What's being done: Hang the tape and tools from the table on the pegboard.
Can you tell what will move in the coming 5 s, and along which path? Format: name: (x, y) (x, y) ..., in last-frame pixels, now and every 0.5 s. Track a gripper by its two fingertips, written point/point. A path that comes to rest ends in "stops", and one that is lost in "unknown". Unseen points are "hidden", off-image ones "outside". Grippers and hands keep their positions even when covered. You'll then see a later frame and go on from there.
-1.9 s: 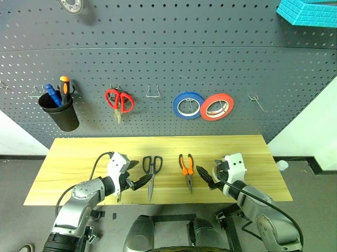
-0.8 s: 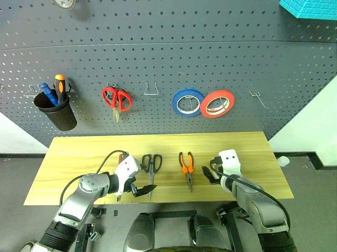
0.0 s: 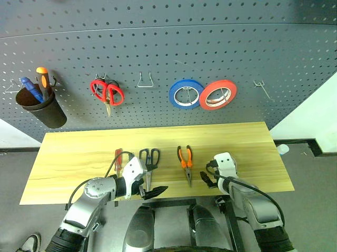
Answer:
white tape roll: hidden (222, 164) (221, 161) (222, 165) (228, 165) (260, 153) (269, 135) (271, 115) (273, 96) (263, 98) (260, 94)
orange-handled pliers: (186, 163) (184, 160) (184, 157) (183, 155) (183, 155) (182, 157) stops
blue-handled scissors: (149, 168) (146, 166) (146, 164) (144, 162) (144, 162) (145, 164) stops
left gripper: (157, 166)/(168, 187) (156, 168)/(168, 189) (154, 171)/(166, 193) (152, 172)/(164, 195) (152, 165)/(164, 188) (158, 150)/(171, 172) (161, 145)/(174, 167) (163, 144)/(176, 166) (165, 142)/(177, 165) (165, 142)/(178, 164) (166, 139)/(179, 162)
right gripper: (200, 172)/(219, 166) (199, 172)/(218, 166) (200, 170)/(218, 165) (210, 168)/(217, 166) (218, 168)/(222, 166) (244, 152)/(249, 152) (251, 134)/(256, 134) (252, 115)/(258, 115) (253, 97)/(260, 97) (245, 99)/(251, 98) (242, 96)/(247, 96)

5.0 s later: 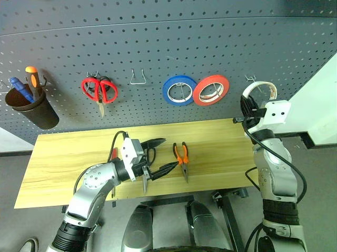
white tape roll: (260, 94) (254, 95) (249, 91) (249, 89) (249, 88) (247, 86) (246, 84) (248, 80) (250, 76) (252, 74) (252, 74)
orange-handled pliers: (182, 159) (182, 159) (182, 159) (182, 159) (182, 159) (181, 159) (180, 158) (179, 156) (179, 154) stops
left gripper: (166, 139)/(179, 162) (172, 130)/(186, 153) (173, 118)/(189, 142) (171, 118)/(187, 142) (170, 118)/(185, 141) (160, 127)/(176, 148) (138, 149)/(155, 166) (134, 162)/(151, 177) (135, 167)/(153, 182) stops
right gripper: (242, 96)/(247, 96) (238, 97)/(243, 96) (234, 93)/(239, 92) (229, 97)/(242, 95) (224, 100)/(244, 97) (215, 116)/(238, 111) (196, 144)/(219, 139) (176, 156)/(198, 151) (166, 161)/(188, 155) (167, 159)/(188, 154) (168, 156)/(188, 151)

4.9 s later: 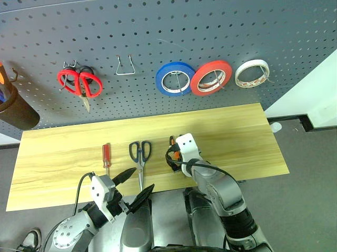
white tape roll: (252, 74) (253, 74) (252, 72) (250, 70) (249, 70) (251, 70) (249, 73) (247, 76) (250, 80) (256, 82) (258, 83)
orange-handled pliers: (179, 153) (179, 153) (178, 152) (177, 152) (177, 151) (178, 151) (161, 113) (140, 66) (127, 39) (124, 34) (124, 31)
left gripper: (136, 168)/(154, 184) (137, 168)/(155, 184) (138, 169)/(156, 185) (138, 170)/(157, 187) (139, 171)/(158, 188) (139, 168)/(158, 185) (136, 157)/(155, 173) (132, 145)/(152, 160) (130, 139)/(151, 153) stops
right gripper: (167, 157)/(188, 152) (168, 154)/(189, 149) (169, 155)/(188, 151) (170, 157)/(187, 152) (174, 157)/(183, 154) (177, 157)/(184, 154) (159, 124)/(171, 118) (135, 84)/(155, 72) (119, 55)/(142, 42) (116, 47)/(137, 35) (116, 42)/(136, 32)

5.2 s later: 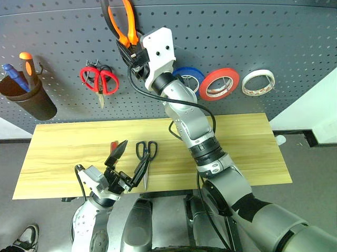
orange-handled pliers: (125, 30) (131, 26) (131, 26) (135, 38) (134, 56) (142, 64) (145, 66) (145, 66) (146, 69) stops
left gripper: (127, 140)/(150, 153) (110, 128)/(139, 140) (102, 128)/(133, 138) (102, 132)/(132, 141) (103, 131)/(133, 140) (104, 130)/(133, 139) (106, 129)/(135, 138) (109, 144)/(133, 152) (112, 151)/(136, 152) (114, 160)/(139, 160) (125, 162)/(150, 164)
right gripper: (117, 41)/(137, 31) (122, 35)/(143, 27) (122, 35)/(143, 27) (127, 47)/(146, 40) (127, 66)/(144, 59) (121, 76)/(150, 65) (132, 102)/(155, 90) (155, 145)/(172, 129) (173, 169)/(187, 150) stops

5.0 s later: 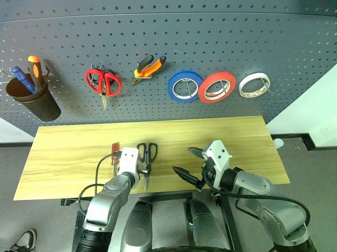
white tape roll: (254, 86) (254, 86) (252, 86) (250, 87) (247, 87) (246, 87) (248, 87) (251, 86) (252, 87) (259, 92) (269, 102)
orange-handled pliers: (148, 69) (148, 70) (147, 71) (146, 72) (144, 75) (142, 76) (143, 75) (144, 74) (145, 74) (155, 75) (169, 79)
blue-handled scissors: (147, 163) (147, 163) (147, 164) (146, 165) (146, 166) (143, 166) (142, 160) (136, 152) (136, 137) (126, 124) (111, 108)
left gripper: (125, 162)/(150, 164) (130, 164)/(153, 165) (131, 165)/(153, 166) (132, 165)/(153, 167) (132, 166)/(152, 167) (141, 167)/(145, 167) (138, 163)/(142, 164) (132, 156)/(136, 157) (131, 141)/(135, 143) (120, 129)/(125, 131) (105, 115)/(111, 116)
right gripper: (172, 166)/(187, 148) (172, 166)/(187, 148) (172, 166)/(187, 148) (171, 166)/(186, 148) (170, 165)/(186, 146) (170, 164)/(186, 146) (170, 163)/(187, 145) (171, 161)/(187, 143) (168, 151)/(185, 130) (165, 150)/(181, 127) (166, 149)/(180, 126)

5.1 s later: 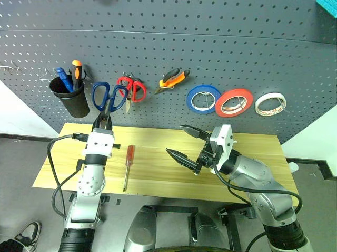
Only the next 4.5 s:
white tape roll: (271, 104) (272, 106) (271, 106) (271, 106) (271, 106) (271, 106) (271, 106) (267, 104) (261, 102) (261, 101)
orange-handled pliers: (172, 80) (173, 81) (173, 81) (173, 81) (173, 81) (173, 81) (173, 81) (170, 81) (164, 81) (163, 81)
blue-handled scissors: (107, 105) (119, 105) (126, 106) (128, 107) (129, 107) (131, 102) (133, 98) (130, 98) (123, 98) (123, 98)
left gripper: (102, 112)/(108, 113) (114, 111)/(120, 113) (121, 112)/(126, 114) (123, 114)/(127, 115) (124, 113)/(129, 114) (126, 108)/(131, 109) (122, 110)/(135, 115) (113, 128)/(134, 133) (106, 152)/(128, 153) (110, 159)/(133, 161)
right gripper: (166, 149)/(180, 126) (168, 150)/(182, 128) (169, 152)/(183, 130) (169, 153)/(184, 132) (170, 154)/(184, 133) (169, 155)/(184, 133) (169, 155)/(183, 133) (167, 160)/(181, 137) (165, 167)/(177, 143) (163, 169)/(175, 145)

